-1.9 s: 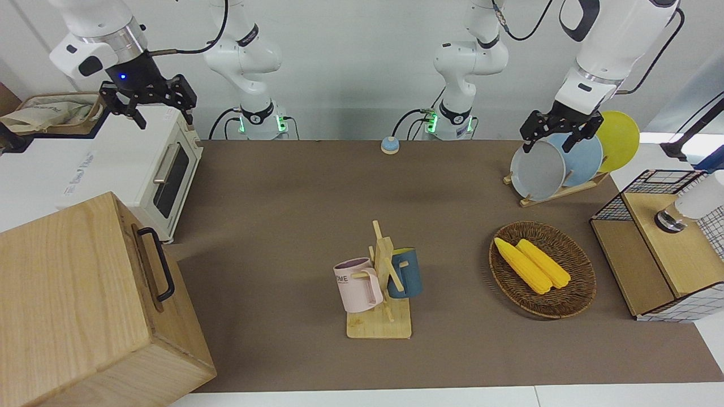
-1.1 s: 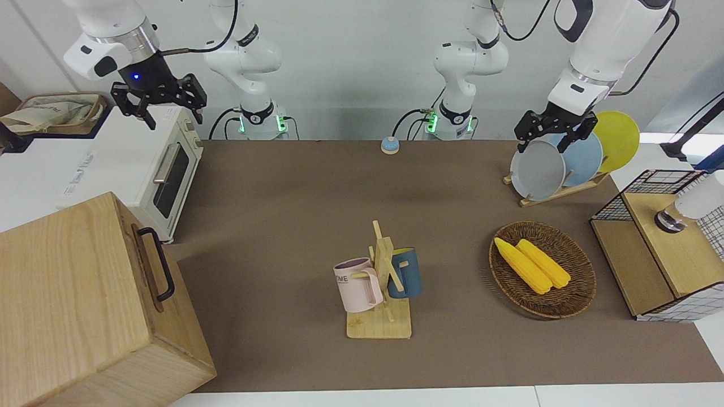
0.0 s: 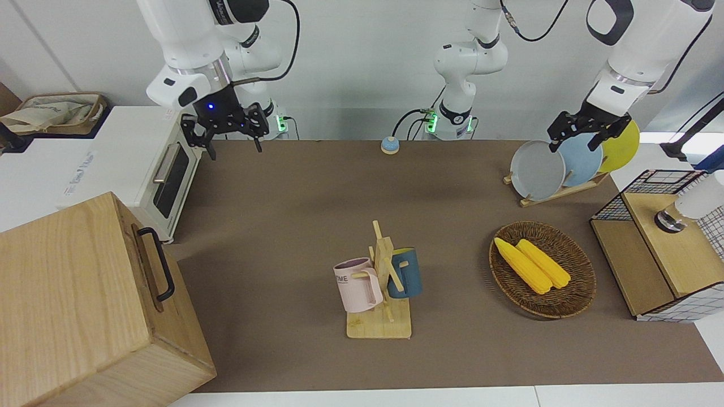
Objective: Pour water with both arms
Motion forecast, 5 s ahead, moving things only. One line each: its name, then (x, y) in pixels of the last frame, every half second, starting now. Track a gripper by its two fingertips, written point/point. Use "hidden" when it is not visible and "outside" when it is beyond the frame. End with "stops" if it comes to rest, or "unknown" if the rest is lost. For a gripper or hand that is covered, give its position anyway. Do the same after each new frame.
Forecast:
pink mug: (358, 285) (358, 285) (358, 285) (358, 285) (358, 285) (358, 285) (357, 287) (356, 290) (354, 292) (335, 291) (303, 285)
left gripper: (213, 159)/(260, 151) (259, 207)/(304, 197) (284, 237)/(326, 224) (306, 265)/(347, 250) (315, 284)/(353, 268) (322, 288)/(347, 272) (325, 288)/(343, 274) (329, 288)/(339, 276) (330, 287)/(335, 278) (311, 286)/(315, 277) (278, 280)/(284, 270)
right gripper: (552, 150)/(593, 149) (604, 146)/(645, 147) (637, 151)/(678, 154) (668, 156)/(709, 161) (686, 184)/(715, 172) (679, 196)/(708, 180) (679, 199)/(704, 183) (679, 201)/(702, 186) (679, 202)/(699, 188) (674, 208)/(694, 194) (677, 212)/(690, 203)

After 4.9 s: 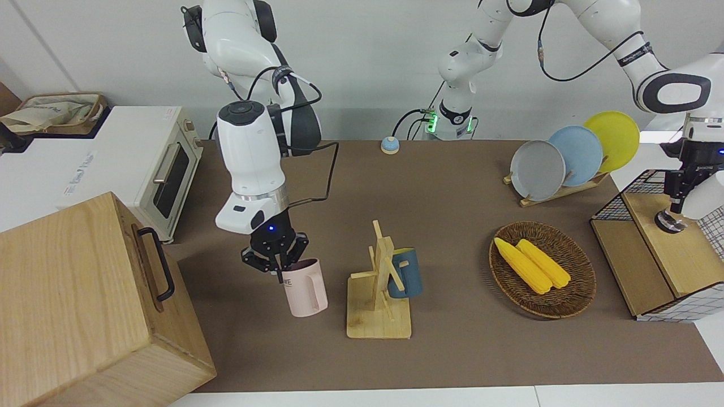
pink mug: (304, 287) (295, 270) (293, 239) (323, 205) (372, 189) (410, 191) (425, 199) (427, 204) stops
white bottle with metal cap: (697, 201) (706, 200) (708, 191) (696, 172) (668, 161) (624, 159) (570, 160) (546, 162) (531, 160) (503, 153) (475, 145)
left gripper: (279, 283)/(285, 272) (272, 266)/(277, 257) (273, 237)/(278, 228) (307, 203)/(313, 195) (360, 184)/(365, 178) (400, 185)/(404, 180) (417, 194)/(420, 189) (413, 194)/(431, 193) (396, 188)/(432, 191) (348, 177)/(388, 179) (278, 177)/(321, 175)
right gripper: (675, 213)/(689, 203) (688, 210)/(699, 202) (693, 200)/(702, 193) (676, 185)/(683, 178) (641, 178)/(649, 171) (597, 176)/(605, 169) (546, 175)/(554, 169) (523, 175)/(533, 170) (509, 172)/(520, 168) (482, 162)/(495, 161) (456, 151)/(470, 153)

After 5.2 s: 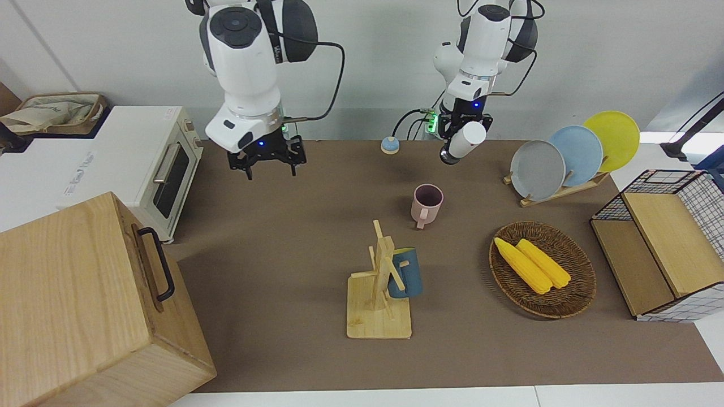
white bottle with metal cap: (464, 142) (446, 146) (437, 156) (433, 161) (434, 165) (436, 166) (437, 163) (438, 165) (438, 165) (437, 163) (445, 166)
left gripper: (250, 180)/(294, 175) (189, 172)/(238, 167) (154, 162)/(203, 156) (153, 156)/(201, 150) (159, 153)/(207, 146) stops
right gripper: (446, 147)/(460, 150) (430, 148)/(446, 151) (422, 155)/(441, 158) (420, 160)/(441, 162) (421, 162)/(443, 163) (422, 162)/(445, 163) (423, 160)/(446, 160) (424, 161)/(447, 161) (424, 160)/(447, 160) (422, 161)/(445, 161) (430, 168)/(450, 168)

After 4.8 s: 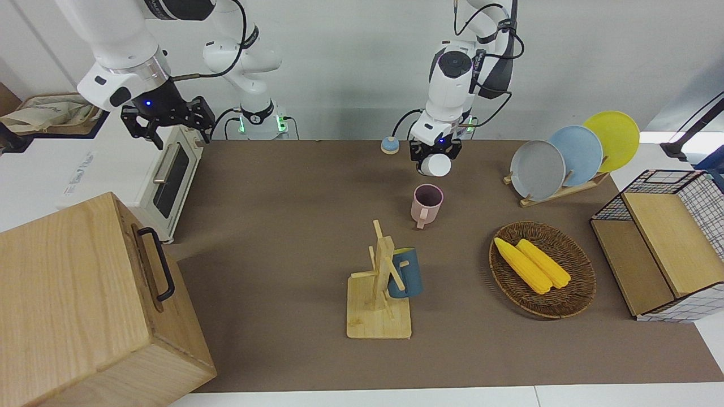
white bottle with metal cap: (434, 164) (462, 169) (496, 176) (571, 186) (631, 179) (690, 172) (715, 184) (721, 202) (713, 212) (707, 218) (707, 218)
right gripper: (420, 164)/(441, 165) (445, 173)/(463, 172) (475, 183)/(491, 181) (545, 196)/(556, 189) (609, 188)/(619, 181) (673, 180)/(682, 173) (701, 189)/(709, 182) (713, 207)/(721, 200) (698, 222)/(708, 214) (690, 229)/(703, 218) (689, 228)/(707, 213)

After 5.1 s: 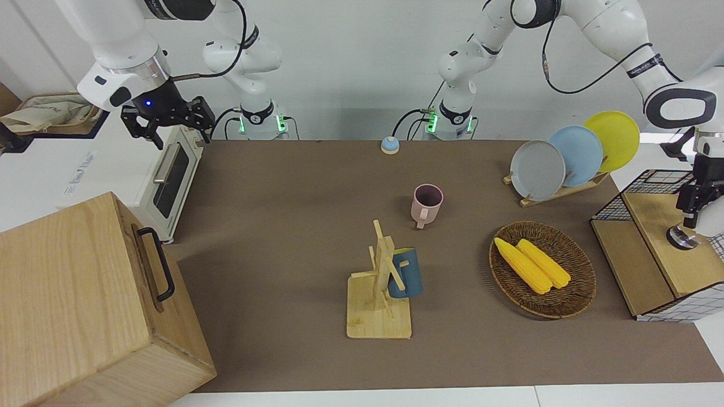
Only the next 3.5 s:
right gripper: (689, 227)/(708, 211) (687, 219)/(712, 202) (688, 196)/(714, 183) (661, 179)/(696, 174) (627, 169)/(664, 165) (582, 159)/(621, 158) (542, 154)/(583, 155) (524, 154)/(566, 156)

